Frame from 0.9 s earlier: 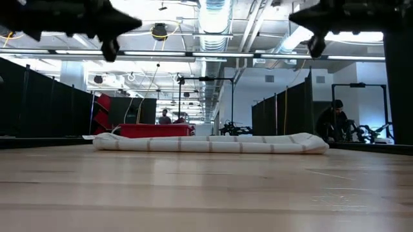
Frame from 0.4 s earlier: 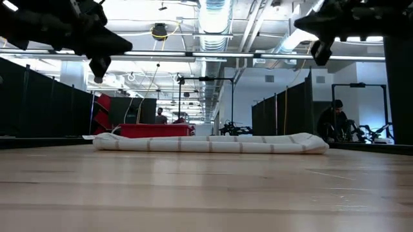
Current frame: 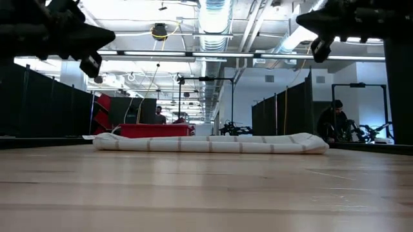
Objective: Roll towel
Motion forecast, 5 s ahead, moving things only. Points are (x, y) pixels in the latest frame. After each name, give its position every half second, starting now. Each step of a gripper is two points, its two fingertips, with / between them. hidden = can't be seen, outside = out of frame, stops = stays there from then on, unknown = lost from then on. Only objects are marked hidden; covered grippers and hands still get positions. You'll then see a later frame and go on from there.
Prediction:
robot's left gripper: (114, 34)/(114, 34) (105, 28)/(105, 28) (94, 4)/(94, 4) (100, 33)/(100, 33) (95, 49)/(95, 49) (99, 51)/(99, 51) (101, 52)/(101, 52) (106, 64)/(106, 64) (102, 53)/(102, 53) stops
robot's right gripper: (296, 20)/(296, 20) (312, 27)/(312, 27) (316, 15)/(316, 15) (311, 29)/(311, 29) (315, 38)/(315, 38) (317, 51)/(317, 51) (329, 57)/(329, 57) stops

